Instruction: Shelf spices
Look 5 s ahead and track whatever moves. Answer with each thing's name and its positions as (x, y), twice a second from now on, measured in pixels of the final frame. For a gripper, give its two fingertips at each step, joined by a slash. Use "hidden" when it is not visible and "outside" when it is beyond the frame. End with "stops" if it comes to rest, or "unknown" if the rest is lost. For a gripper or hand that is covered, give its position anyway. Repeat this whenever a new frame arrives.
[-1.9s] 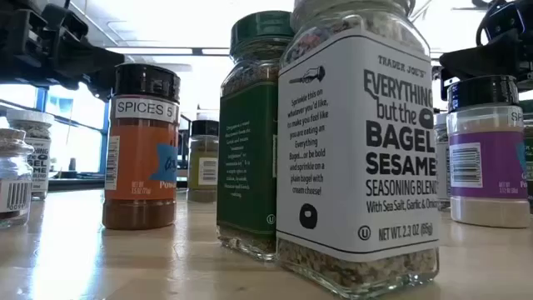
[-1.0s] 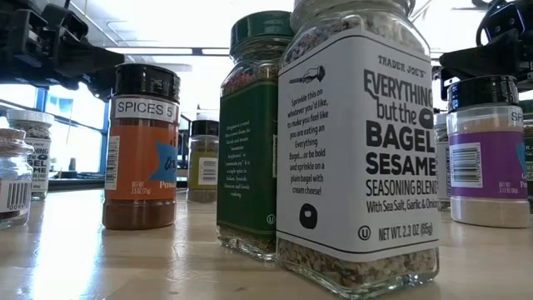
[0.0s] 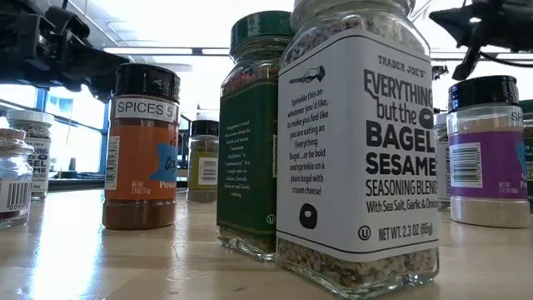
robot's right gripper: (427, 14)/(427, 15) (398, 15)/(398, 15) (438, 82)/(430, 90) (430, 123)/(421, 133) (425, 146)/(423, 151) (398, 58)/(398, 72) (301, 76)/(305, 83) (320, 132)/(325, 135) (321, 137)/(328, 140) (320, 121)/(328, 124) (264, 24)/(260, 43)

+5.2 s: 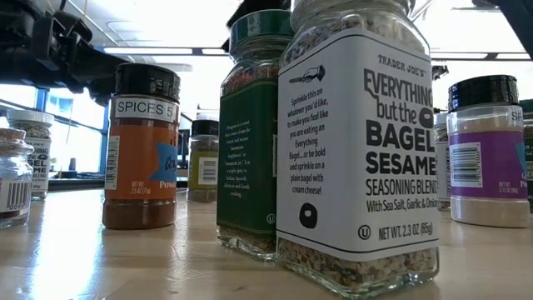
black-capped spice jar with olive-green label: (205, 161) (213, 149) (221, 137) (227, 127) hidden hidden hidden hidden hidden hidden hidden
robot's right gripper: (229, 32)/(223, 53) (203, 103)/(201, 115) (204, 135)/(202, 141) (240, 84)/(243, 89) (309, 111)/(313, 114) (320, 133)/(326, 134) (320, 132)/(326, 133) (321, 125)/(328, 125) (316, 77)/(320, 83) outside/(362, 17) (508, 4)/(458, 53)

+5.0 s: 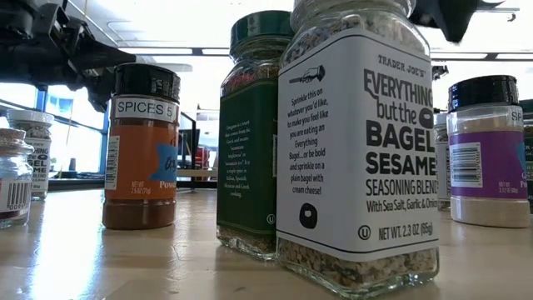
robot's left gripper: (145, 80)/(137, 61) (145, 80)/(137, 61) (145, 81)/(137, 60) (145, 81)/(137, 60) (145, 81)/(137, 60) (145, 81)/(137, 61) (145, 81)/(137, 60) (145, 81)/(137, 60) (145, 56)/(139, 27) (142, 51)/(148, 29) (148, 86)/(137, 59)
robot's right gripper: (508, 4)/(458, 53) (503, 97)/(451, 124) (430, 62)/(411, 83) (316, 32)/(320, 44) (313, 93)/(315, 99) (330, 123)/(330, 127) (332, 127)/(333, 130) (332, 118)/(333, 120) (317, 34)/(320, 45) (364, 21)/(369, 36) (394, 33)/(395, 49)

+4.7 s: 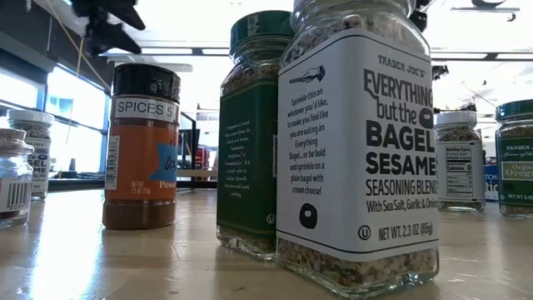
black-capped spice jar with orange label: (142, 148) (142, 148) (142, 148) (142, 148) (138, 146) (150, 129) (215, 68) hidden hidden hidden hidden
robot's left gripper: (144, 55)/(145, 33) (138, 92)/(107, 68) (120, 79)/(49, 43) (183, 88)/(114, 53) (175, 116)/(123, 95) (155, 94)/(125, 79) (258, 49)/(260, 40) (308, 100)/(317, 96) (324, 112)/(335, 110) (331, 116)/(340, 116) (331, 119)/(341, 120)
robot's right gripper: (380, 33)/(384, 48) (398, 28)/(398, 44) (401, 25)/(401, 41) (403, 24)/(402, 41) (408, 26)/(407, 43) (407, 27)/(407, 44) (404, 25)/(405, 41) (418, 10)/(425, 27) (410, 18)/(418, 32) stops

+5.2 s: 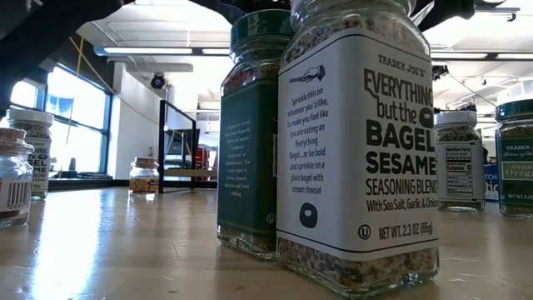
robot's left gripper: (329, 119)/(339, 121) (333, 101)/(343, 104) (317, 132)/(320, 131) (321, 131)/(321, 131) (319, 131)/(319, 131) (314, 129)/(314, 129) (289, 102)/(289, 102) (197, 52)/(197, 52) (15, 8)/outside outside (20, 128)/(29, 125)
robot's right gripper: (408, 18)/(415, 33) (408, 18)/(415, 33) (405, 17)/(412, 31) (405, 17)/(412, 31) (405, 17)/(413, 31) (405, 17)/(413, 31) (399, 22)/(406, 35) (369, 24)/(372, 36) (355, 31)/(357, 42) stops

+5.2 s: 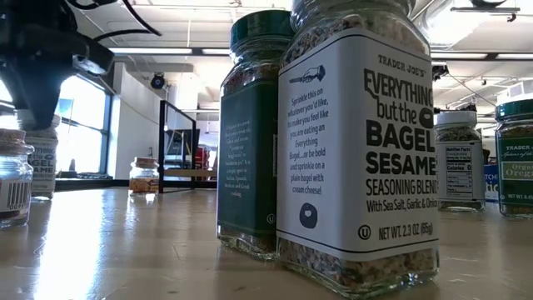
white-capped bagel seasoning jar: (35, 155) (56, 111) hidden hidden hidden hidden hidden hidden hidden hidden hidden
robot's left gripper: (40, 129)/(48, 127) (73, 85)/(79, 72) (243, 47)/(252, 31) (273, 119)/(278, 118) (289, 130)/(293, 131) (266, 111)/(272, 111) (277, 143)/(280, 144) (291, 136)/(294, 137) (304, 135)/(306, 135) (311, 151)/(311, 151) (315, 149)/(315, 149)
robot's right gripper: (354, 31)/(357, 43) (355, 30)/(358, 42) (370, 9)/(374, 24) (379, 13)/(386, 30) (379, 14)/(387, 31) (380, 15)/(387, 32) (382, 18)/(390, 34) (385, 20)/(393, 36) stops

